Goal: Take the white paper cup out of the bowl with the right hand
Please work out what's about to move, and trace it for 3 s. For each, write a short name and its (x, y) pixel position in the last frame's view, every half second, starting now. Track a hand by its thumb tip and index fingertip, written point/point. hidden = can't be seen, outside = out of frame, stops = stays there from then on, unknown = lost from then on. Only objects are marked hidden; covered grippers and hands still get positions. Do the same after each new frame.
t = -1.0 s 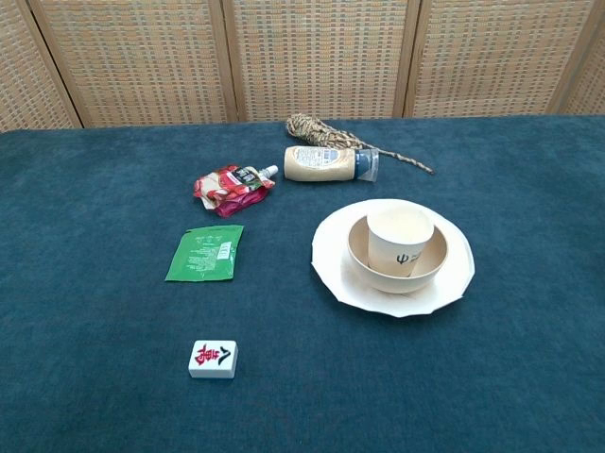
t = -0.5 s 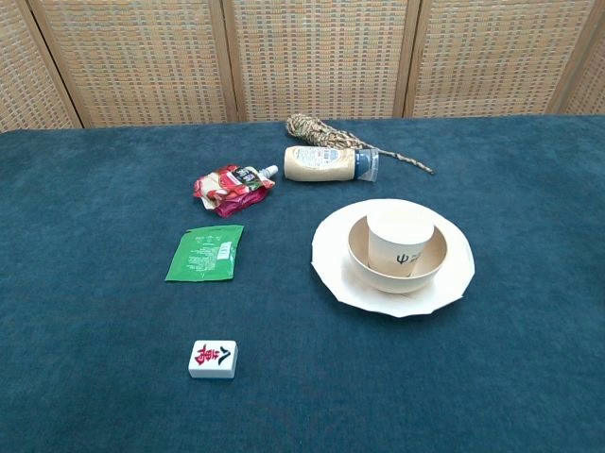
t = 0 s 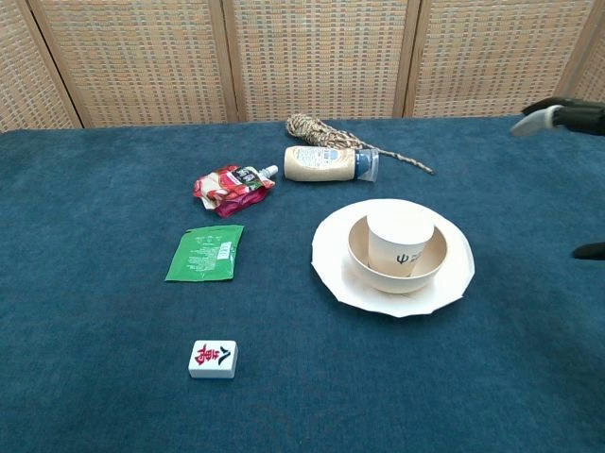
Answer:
white paper cup: (397, 243) (397, 243) (397, 243) (401, 227) (445, 149) (542, 159) (555, 199)
right robot hand: (574, 253)/(511, 131) (432, 260)/(383, 168) (406, 261)/(376, 197) (402, 242)/(387, 189) (444, 166)/(433, 109) (543, 172)/(533, 116) (568, 203)/(544, 126)

